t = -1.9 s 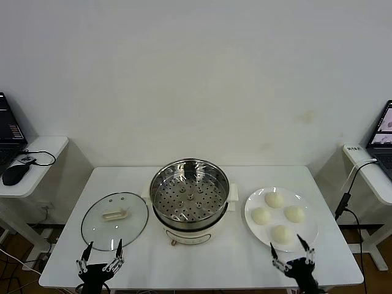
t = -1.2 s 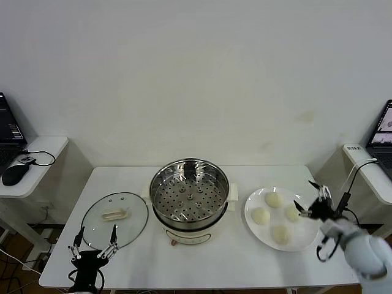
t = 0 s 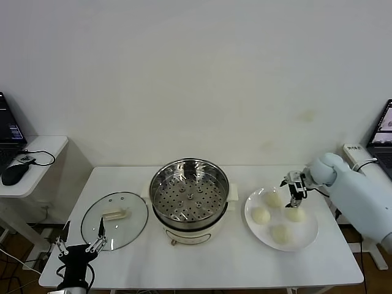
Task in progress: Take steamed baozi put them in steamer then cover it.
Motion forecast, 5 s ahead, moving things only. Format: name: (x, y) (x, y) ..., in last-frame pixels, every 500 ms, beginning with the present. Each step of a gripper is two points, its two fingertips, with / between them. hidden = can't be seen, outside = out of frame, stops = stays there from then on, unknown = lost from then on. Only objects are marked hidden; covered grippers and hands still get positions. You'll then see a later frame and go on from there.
white baozi: (274, 200) (274, 200) (274, 199) (273, 195) (263, 170) (237, 160) (203, 165) (189, 171) (185, 175) stops
robot's left gripper: (69, 223)/(101, 219) (66, 223)/(98, 219) (65, 223)/(98, 219) (65, 222)/(98, 218) (66, 217)/(99, 214) (63, 216)/(96, 213) (57, 218)/(91, 214) (57, 220)/(91, 215) (56, 221)/(89, 216) (55, 218)/(89, 213) (56, 214)/(90, 210)
robot's right gripper: (281, 188)/(285, 208) (275, 189)/(278, 208) (274, 192)/(277, 207) (275, 189)/(277, 202) (263, 161)/(267, 176) (219, 140)/(225, 156) (187, 157)/(198, 169) (183, 167)/(197, 176) (178, 171)/(194, 179) (187, 156)/(205, 170) (238, 162)/(249, 183)

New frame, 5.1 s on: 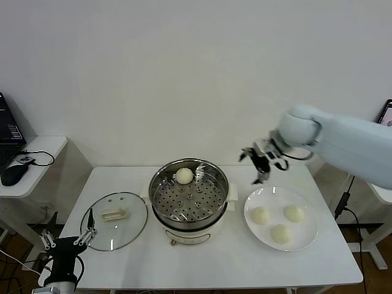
white baozi: (261, 216) (261, 216) (261, 216) (261, 216) (262, 213) (260, 196) (238, 175) (194, 175) (173, 185) (166, 191) (166, 191)
robot's left gripper: (56, 214)/(90, 210) (55, 216)/(89, 212) (49, 219)/(83, 215) (47, 219)/(82, 215) (47, 219)/(82, 214) (48, 216)/(83, 212) (47, 212)/(82, 208) (43, 211)/(79, 206) (39, 208)/(76, 203) stops
robot's right gripper: (249, 167)/(259, 190) (273, 193)/(281, 216) (266, 203)/(273, 224) (260, 206)/(266, 225) (261, 210)/(265, 223) (265, 191)/(268, 203) (235, 159)/(238, 172) (190, 168)/(192, 181) (170, 183)/(171, 195) (169, 179)/(172, 199) (204, 163)/(210, 185)

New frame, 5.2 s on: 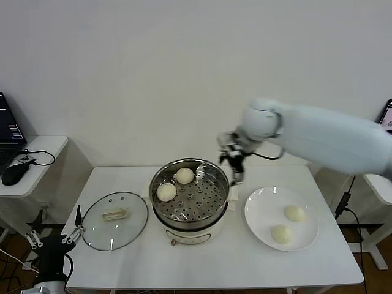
white baozi: (281, 233) (281, 233) (281, 233) (281, 233) (281, 233) (282, 233) (283, 219) (267, 181) (224, 168) (200, 184) (186, 203)
robot's left gripper: (41, 211)/(77, 207) (46, 215)/(82, 211) (48, 218)/(83, 214) (46, 217)/(82, 212) (45, 216)/(81, 212) (44, 217)/(80, 212) (45, 215)/(81, 211) (45, 212)/(81, 208) (41, 213)/(78, 208) (38, 214)/(75, 209) (37, 215)/(74, 209)
robot's right gripper: (229, 167)/(237, 189) (275, 195)/(285, 218) (286, 218)/(296, 241) (285, 225)/(294, 247) (282, 226)/(290, 246) (281, 228)/(287, 242) (282, 215)/(288, 230) (268, 172)/(272, 187) (221, 158)/(227, 173) (188, 182)/(199, 195) (181, 198)/(194, 208)

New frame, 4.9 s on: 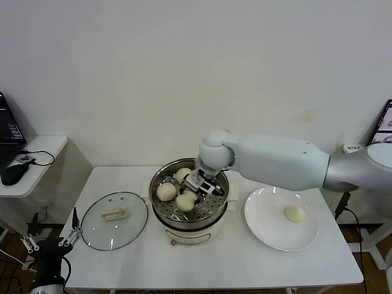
white baozi: (295, 213) (295, 213) (295, 213) (295, 213) (295, 213) (295, 213) (295, 213) (295, 213) (295, 208) (286, 190) (245, 172)
robot's left gripper: (37, 214)/(74, 209) (35, 215)/(72, 209) (34, 213)/(72, 208) (41, 211)/(77, 206) (44, 211)/(80, 207) (40, 214)/(77, 210) (38, 216)/(75, 211) (39, 216)/(76, 211) (39, 216)/(75, 211) (42, 213)/(78, 208) (44, 210)/(80, 205)
robot's right gripper: (182, 195)/(195, 206) (181, 202)/(195, 212) (183, 184)/(202, 201) (238, 170)/(248, 193) (280, 185)/(288, 208) (292, 197)/(299, 218) (291, 202)/(297, 223) (292, 205)/(298, 223) (294, 204)/(299, 219) (285, 184)/(290, 199) (245, 161)/(248, 178)

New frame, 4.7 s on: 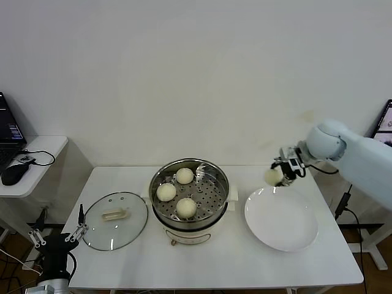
white baozi: (274, 177) (226, 169) (200, 179) (201, 184) (201, 187) stops
robot's left gripper: (44, 211)/(80, 206) (43, 211)/(79, 206) (41, 211)/(77, 206) (40, 212)/(76, 206) (40, 211)/(76, 206) (41, 209)/(76, 204) (43, 211)/(78, 206) (52, 212)/(87, 211) (67, 213)/(92, 223) (97, 215)/(107, 229) (105, 206)/(111, 221)
robot's right gripper: (272, 170)/(276, 187) (227, 163)/(229, 179) (202, 172)/(203, 188) (201, 177)/(202, 193) (203, 178)/(204, 197) (205, 168)/(204, 190) (213, 153)/(202, 175) (250, 158)/(229, 172) (309, 191)/(283, 195) (332, 214)/(304, 215) (333, 222)/(306, 221)

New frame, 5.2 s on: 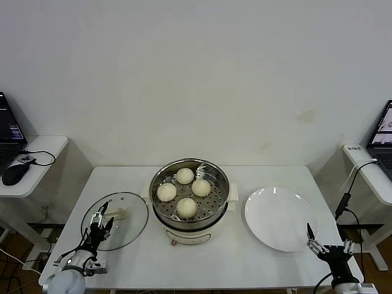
glass lid with cream handle: (115, 221) (115, 221) (115, 221) (115, 221) (110, 222) (95, 215) (88, 205) (121, 194) (150, 188) (173, 187) (187, 188)
robot's left gripper: (107, 203)/(113, 218) (107, 196)/(112, 211) (106, 194)/(112, 209) (108, 196)/(112, 205) (107, 203)/(108, 204) (94, 196)/(94, 197) (75, 182)/(76, 183) (108, 165)/(109, 167) (145, 162)/(145, 164) (171, 158)/(171, 160) (183, 162)/(183, 164)
robot's right gripper: (335, 224)/(308, 223) (337, 228)/(309, 227) (337, 231)/(310, 229) (334, 232)/(307, 231) (331, 233)/(304, 232) (325, 230)/(299, 230) (321, 228)/(294, 230) (316, 227)/(290, 230) (312, 228)/(285, 232) (303, 230)/(277, 235) (300, 232)/(275, 238)

